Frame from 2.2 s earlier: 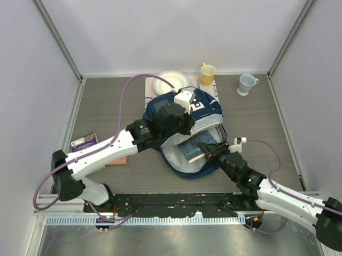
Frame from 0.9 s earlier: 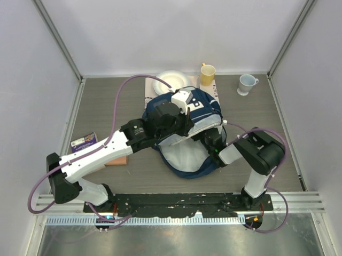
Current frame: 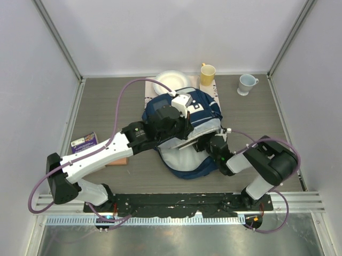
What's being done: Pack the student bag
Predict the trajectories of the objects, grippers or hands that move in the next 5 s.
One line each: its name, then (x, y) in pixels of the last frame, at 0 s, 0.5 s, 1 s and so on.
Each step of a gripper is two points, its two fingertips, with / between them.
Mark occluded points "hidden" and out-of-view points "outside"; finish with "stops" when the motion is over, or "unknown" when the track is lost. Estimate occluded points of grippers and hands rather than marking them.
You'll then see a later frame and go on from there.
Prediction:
robot's left gripper: (193, 127)/(193, 127) (193, 127)/(193, 127) (194, 127)/(194, 127) (194, 128)/(194, 128) (193, 128)/(193, 128) (193, 128)/(193, 128) (194, 129)/(194, 129) (193, 127)/(193, 127) (186, 137)/(200, 141) (120, 122)/(139, 115) (77, 151)/(89, 135)
robot's right gripper: (189, 128)/(190, 137) (193, 138)/(193, 140) (188, 126)/(188, 129) (188, 124)/(189, 135) (187, 131)/(190, 143) (187, 134)/(188, 137) (187, 130)/(190, 140) (194, 138)/(200, 146) (225, 137)/(230, 145) (190, 138)/(202, 141) (173, 142)/(185, 143)

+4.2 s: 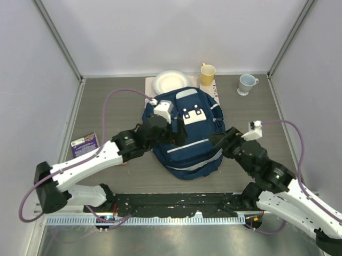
purple book: (88, 153) (88, 153) (88, 153) (88, 153) (89, 153) (97, 150) (108, 145) stops
tan leather wallet: (116, 157) (116, 157) (116, 157) (116, 157) (117, 156) (124, 152) (132, 149) (134, 148) stops
robot's left gripper: (168, 130)/(187, 134) (89, 138)/(104, 125) (76, 157)/(85, 140) (72, 162)/(83, 146) (72, 165)/(81, 149) (84, 154)/(93, 141) (95, 149)/(103, 137) (96, 149)/(104, 137) (96, 149)/(104, 138) stops
robot's right gripper: (208, 136)/(218, 142) (182, 141)/(194, 143) (166, 142)/(178, 142) (158, 145)/(170, 146) (156, 145)/(167, 146) (141, 140)/(153, 140) (124, 141)/(135, 140) (116, 139)/(127, 138) (118, 141)/(120, 141) (113, 140)/(117, 140) (115, 143)/(118, 143)

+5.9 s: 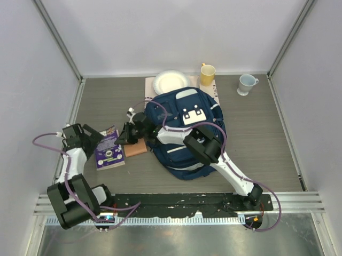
purple book: (109, 148) (105, 141) (131, 128) (157, 134) (160, 137) (160, 136) (159, 130) (157, 121) (168, 116) stops
robot's left gripper: (93, 151)/(103, 137) (73, 127)/(86, 112) (91, 112)/(103, 102) (135, 126)/(146, 122) (150, 123)/(157, 121) (157, 126)/(160, 126) (159, 126)/(160, 125) (151, 110)/(153, 109) (162, 107)/(162, 106) stops
robot's right gripper: (116, 145)/(117, 145) (114, 137)/(115, 138) (142, 125)/(143, 125) (169, 131)/(170, 131) (170, 137)/(171, 137) (170, 133)/(171, 133) (174, 132)/(183, 134) (181, 144)/(188, 148) (173, 139)/(176, 144) (176, 129)/(177, 133) (176, 127)/(176, 129)

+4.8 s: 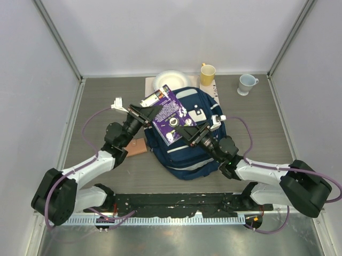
purple book: (169, 115) (169, 115) (170, 115) (171, 116) (202, 118) (243, 121) (264, 129) (264, 132) (260, 135) (253, 138) (234, 141)
robot's left gripper: (162, 107)/(162, 106) (162, 107)/(163, 106) (164, 108)/(164, 106) (165, 109)/(165, 108) (165, 116)/(175, 113) (188, 150)/(201, 159) (194, 160)/(207, 171) (199, 164)/(203, 168) (200, 166)/(200, 166) (194, 148)/(194, 148) (189, 126)/(189, 126)
robot's right gripper: (176, 127)/(177, 131) (177, 126)/(177, 128) (178, 124)/(178, 127) (178, 125)/(178, 126) (202, 124)/(204, 126) (252, 131)/(254, 134) (263, 139)/(265, 142) (260, 141)/(262, 144) (256, 145)/(258, 148) (250, 146)/(253, 149) (234, 149)/(236, 151)

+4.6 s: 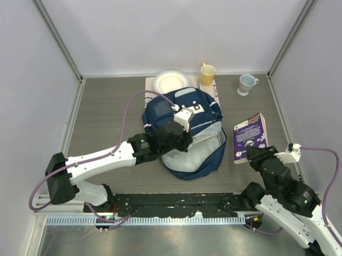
purple book: (251, 138) (228, 143) (203, 145) (195, 135) hidden hidden (193, 127) (193, 126) hidden hidden hidden
robot's left gripper: (192, 139)/(192, 139) (190, 125)/(190, 125) (191, 125)/(191, 125) (193, 127)/(193, 127) (193, 128)/(193, 128) (193, 130)/(193, 130) (193, 130)/(193, 130) stops
robot's right gripper: (247, 147)/(250, 149) (228, 150)/(230, 153) (206, 151)/(207, 154) (194, 140)/(195, 142) (189, 121)/(190, 124) (186, 119)/(189, 128) (190, 128)/(195, 138) (194, 137)/(195, 139) (185, 124)/(186, 127) (187, 125)/(191, 135) (195, 135)/(201, 143)

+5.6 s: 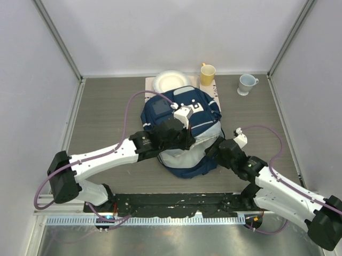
robot's left gripper: (195, 140)/(195, 140) (196, 142)/(196, 142) (197, 147)/(197, 147) (197, 146)/(197, 146) (197, 145)/(197, 145) (199, 151)/(199, 151) (198, 158)/(198, 158) (194, 161)/(194, 161) (183, 156)/(183, 156) (183, 161)/(183, 161) (183, 161)/(183, 161)
robot's right gripper: (206, 151)/(218, 158) (214, 147)/(228, 154) (215, 150)/(227, 159) (212, 150)/(222, 160) (214, 151)/(222, 159) (220, 156)/(221, 158) (226, 158)/(227, 160) (230, 147)/(236, 154) (217, 144)/(225, 150) (213, 145)/(219, 149) (215, 149)/(219, 153)

